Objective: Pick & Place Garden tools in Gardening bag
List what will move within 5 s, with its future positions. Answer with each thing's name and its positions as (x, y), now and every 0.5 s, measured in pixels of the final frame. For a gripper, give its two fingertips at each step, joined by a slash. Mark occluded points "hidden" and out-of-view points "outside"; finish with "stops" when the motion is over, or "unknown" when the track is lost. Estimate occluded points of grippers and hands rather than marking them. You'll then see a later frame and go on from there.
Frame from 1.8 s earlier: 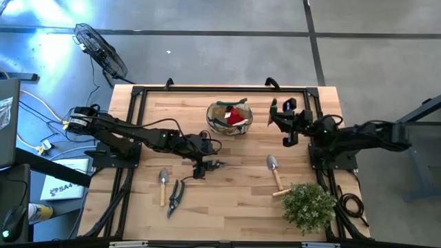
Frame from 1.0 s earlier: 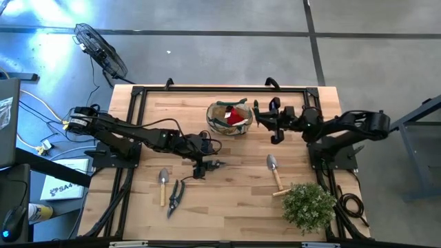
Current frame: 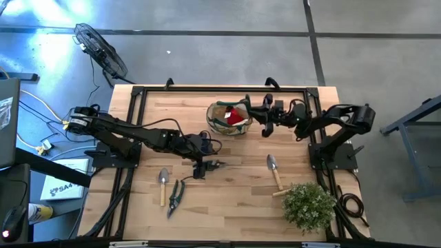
green-handled pruning shears: (249, 107) (248, 105) (244, 105) (240, 106) (236, 109) (235, 111) (234, 112) (235, 113) (237, 116) (239, 118) (241, 118)
robot's right gripper: (248, 111)/(248, 110) (246, 108)/(247, 107) (245, 106)/(245, 105) (238, 109)/(238, 108) (235, 112)/(235, 111) (234, 112)/(234, 111) (233, 115)/(234, 113) (233, 118)/(234, 115) (232, 122)/(233, 119) (238, 123)/(240, 120) (245, 126)/(247, 124)

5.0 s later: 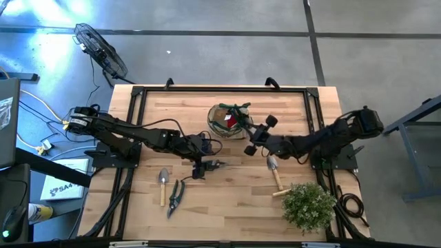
robot's right gripper: (245, 126)/(247, 124) (244, 121)/(246, 118) (235, 117)/(237, 114) (233, 122)/(238, 113) (234, 120)/(240, 111) (232, 120)/(238, 111) (231, 121)/(237, 112) (231, 121)/(236, 112) (233, 117)/(235, 114) (236, 117)/(237, 116) (240, 116)/(241, 115)

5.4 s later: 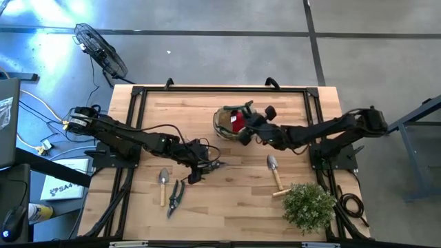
green-handled pruning shears: (250, 116) (257, 116) (258, 116) (259, 118) (258, 120) (256, 121) (256, 124) stops
robot's right gripper: (243, 115)/(244, 114) (252, 114)/(253, 113) (254, 115)/(255, 114) (256, 117)/(257, 116) (253, 120)/(254, 119) (252, 121)/(253, 120) (252, 125)/(253, 124) (251, 126)/(253, 125) (251, 127)/(253, 125) (250, 130)/(253, 124) (250, 130)/(256, 122)

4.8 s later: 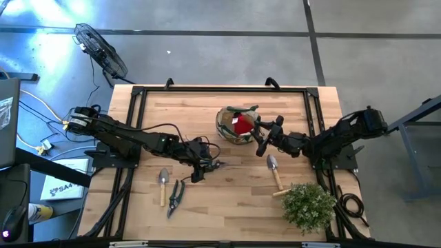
robot's left gripper: (212, 159)/(213, 171) (212, 158)/(213, 170) (212, 154)/(214, 166) (204, 147)/(206, 159) (205, 136)/(204, 148) (204, 146)/(200, 157) (205, 145)/(201, 156) (206, 146)/(203, 157) (206, 147)/(203, 156) (204, 152)/(204, 154) (204, 147)/(204, 150)
robot's right gripper: (249, 130)/(255, 122) (251, 129)/(257, 120) (256, 132)/(262, 123) (259, 141)/(263, 130) (257, 146)/(260, 135) stops

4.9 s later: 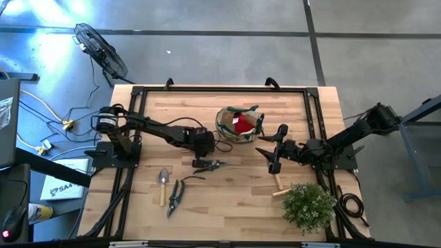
beige and green gardening bag: (238, 125) (238, 125) (238, 125) (238, 125) (238, 125) (239, 124) (240, 124) (241, 123) (243, 121) (245, 120) (247, 119)
small wooden-handled garden tool: hidden hidden hidden hidden (213, 138) (220, 131) (228, 124) (230, 122) (231, 119) (233, 116) (235, 115)
robot's left gripper: (204, 149)/(204, 151) (205, 141)/(206, 143) (213, 137)/(214, 139) (209, 133)/(211, 134) (217, 127)/(218, 129) (225, 123)/(226, 124) (231, 114)/(232, 116) (235, 114)/(236, 115) (233, 108)/(235, 110) (235, 106)/(236, 108) (237, 106)/(239, 108)

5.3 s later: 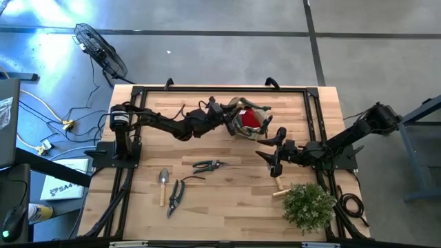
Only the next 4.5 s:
beige and green gardening bag: (249, 118) (249, 118) (249, 118) (249, 118) (250, 118) (250, 118) (250, 118) (249, 119) (245, 119) (239, 120)
small wooden-handled garden tool: (237, 115) (239, 116) (240, 117) (239, 119) (238, 122) (242, 114) (245, 107) (247, 111) (248, 114) (243, 120)
robot's left gripper: (240, 105)/(241, 107) (242, 105)/(244, 107) (243, 107)/(244, 109) (242, 111)/(243, 113) (241, 115)/(242, 118) (242, 111)/(243, 114) (259, 101)/(259, 104) (260, 106)/(260, 109) (257, 113)/(257, 115) (253, 121)/(253, 124)
robot's right gripper: (256, 151)/(258, 142) (256, 152)/(257, 142) (256, 152)/(257, 143) (256, 152)/(257, 143) (256, 152)/(257, 143) (256, 157)/(256, 147) (263, 168)/(260, 158) (271, 179)/(266, 168) stops

